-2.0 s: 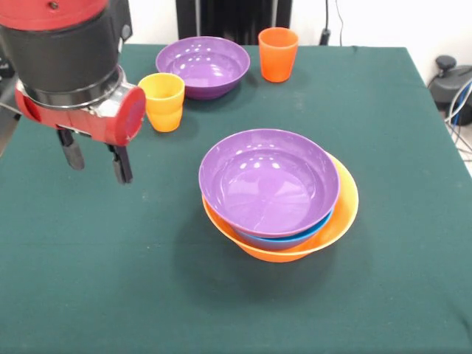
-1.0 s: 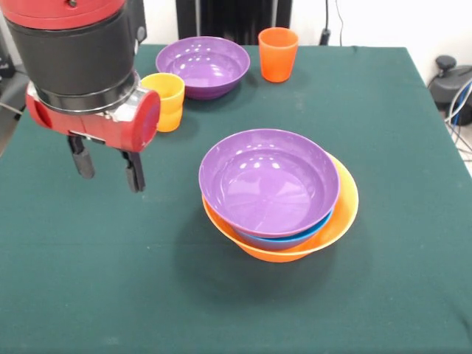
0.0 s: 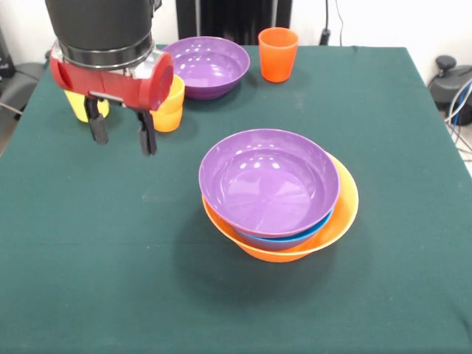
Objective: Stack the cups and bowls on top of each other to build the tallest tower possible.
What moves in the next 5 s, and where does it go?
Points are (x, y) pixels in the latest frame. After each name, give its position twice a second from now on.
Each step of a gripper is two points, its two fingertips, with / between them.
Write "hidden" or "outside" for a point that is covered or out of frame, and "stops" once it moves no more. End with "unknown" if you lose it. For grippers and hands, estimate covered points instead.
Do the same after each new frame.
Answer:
gripper: (145, 151)/(111, 142) (143, 136)/(112, 129) (163, 110)/(134, 103) (182, 77)/(153, 72) (186, 67)/(156, 61) (187, 82)/(157, 77) (195, 109)/(166, 104) (204, 115)/(177, 111) (211, 108)/(185, 105) (199, 86)/(173, 82) (190, 81)/(164, 77)

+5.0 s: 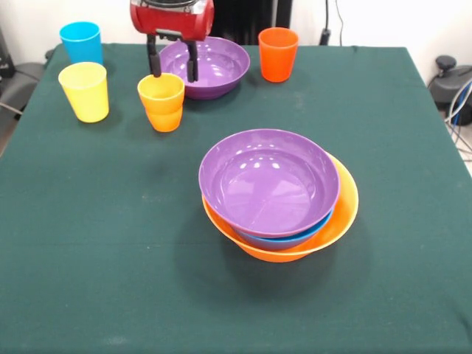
gripper: (190, 81)/(163, 77) (195, 88)/(169, 84) (206, 96)/(181, 93) (211, 99)/(187, 97) (207, 100)/(182, 97) (196, 100)/(172, 97) (194, 99)/(169, 97) (195, 99)/(171, 97) (196, 101)/(171, 99) (189, 98)/(165, 95) (192, 71)/(168, 69)

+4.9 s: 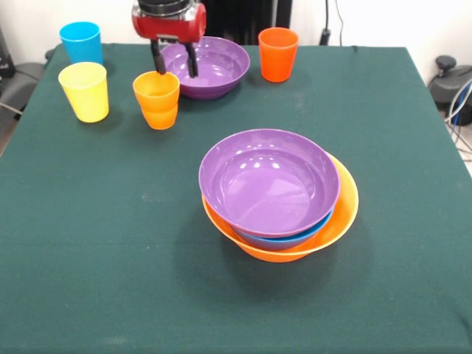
gripper: (191, 78)/(168, 75) (190, 56)/(166, 53) (193, 55)/(168, 53) (202, 62)/(178, 60) (219, 77)/(196, 76) (213, 80)/(192, 79) (200, 79)/(178, 78) (187, 69)/(163, 67) (176, 62)/(151, 60) (176, 68)/(151, 65) (180, 91)/(155, 89)

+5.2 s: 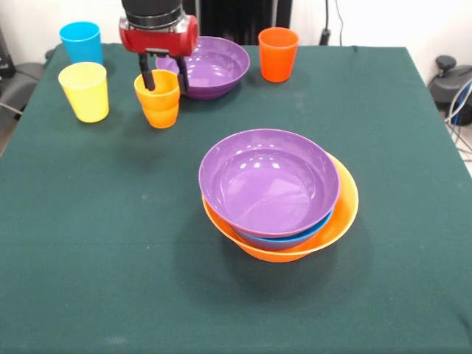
gripper: (182, 92)/(157, 89) (185, 91)/(159, 89) (195, 106)/(171, 104) (206, 118)/(183, 117) (202, 116)/(179, 114) (176, 94)/(151, 92) (178, 94)/(152, 91) (192, 95)/(166, 93) (196, 75)/(170, 74) (199, 49)/(172, 47) (196, 42)/(170, 40)

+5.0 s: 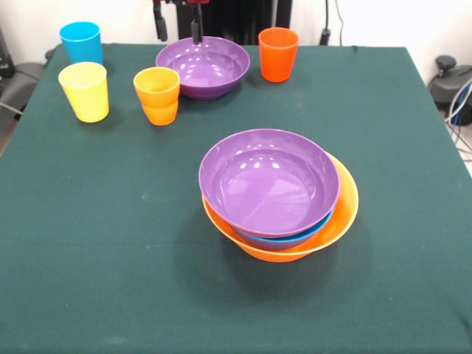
gripper: (196, 42)/(170, 40) (196, 47)/(171, 45) (204, 55)/(180, 53) (196, 65)/(173, 64) (178, 61)/(155, 59) (170, 67)/(147, 64) (179, 71)/(155, 69) (185, 70)/(161, 68) (186, 69)/(161, 67) (187, 70)/(163, 69) (192, 77)/(168, 76)

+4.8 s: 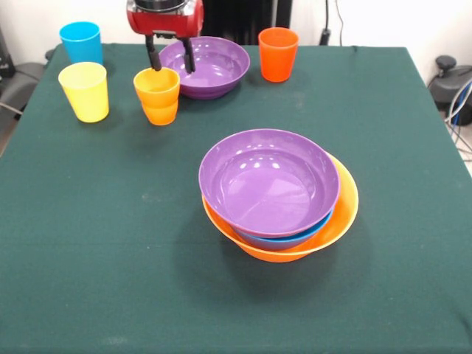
light orange ridged cup: (157, 95) (157, 95) (164, 96) (161, 103) (151, 109) (145, 109) (139, 75) (152, 32) (186, 18) (259, 33) (292, 58)
gripper: (189, 72)/(164, 70) (196, 85)/(172, 83) (203, 104)/(180, 103) (203, 119)/(180, 119) (164, 121)/(162, 121) (165, 120)/(165, 120) (158, 91)/(158, 91) (179, 37)/(179, 37) (220, 22)/(220, 22) (299, 41)/(299, 41) (346, 70)/(346, 70)

